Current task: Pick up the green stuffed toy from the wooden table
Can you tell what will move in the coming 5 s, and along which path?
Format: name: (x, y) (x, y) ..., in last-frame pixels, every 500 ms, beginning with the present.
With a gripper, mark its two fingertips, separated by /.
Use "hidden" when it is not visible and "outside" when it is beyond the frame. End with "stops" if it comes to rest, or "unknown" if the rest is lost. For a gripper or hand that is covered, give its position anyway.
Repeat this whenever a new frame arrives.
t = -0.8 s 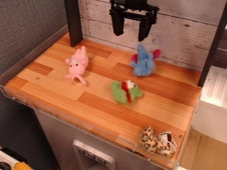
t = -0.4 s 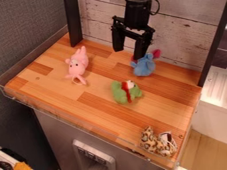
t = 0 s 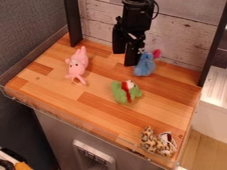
green stuffed toy: (126, 92) (126, 92) (126, 92) (124, 94) (121, 95) (118, 97) (114, 74) (103, 50) (79, 27) (54, 16) (44, 27)
black robot gripper: (119, 53)/(130, 66) (121, 60)/(136, 74) (122, 74)/(140, 87) (121, 89)/(137, 103) (124, 95)/(134, 106) (121, 96)/(131, 108) (112, 72)/(130, 82) (98, 47)/(119, 57) (79, 26)/(95, 35) (56, 15)/(70, 24) (44, 25)/(60, 33)

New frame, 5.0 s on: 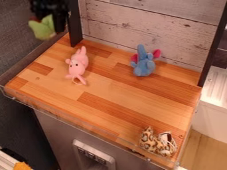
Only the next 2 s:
green stuffed toy: (44, 27) (42, 38) (45, 44) (55, 44) (61, 46)
black robot gripper: (44, 25)/(60, 33) (43, 37)/(58, 44) (47, 43)/(61, 50) (57, 43)/(71, 50) (62, 44)/(75, 52)

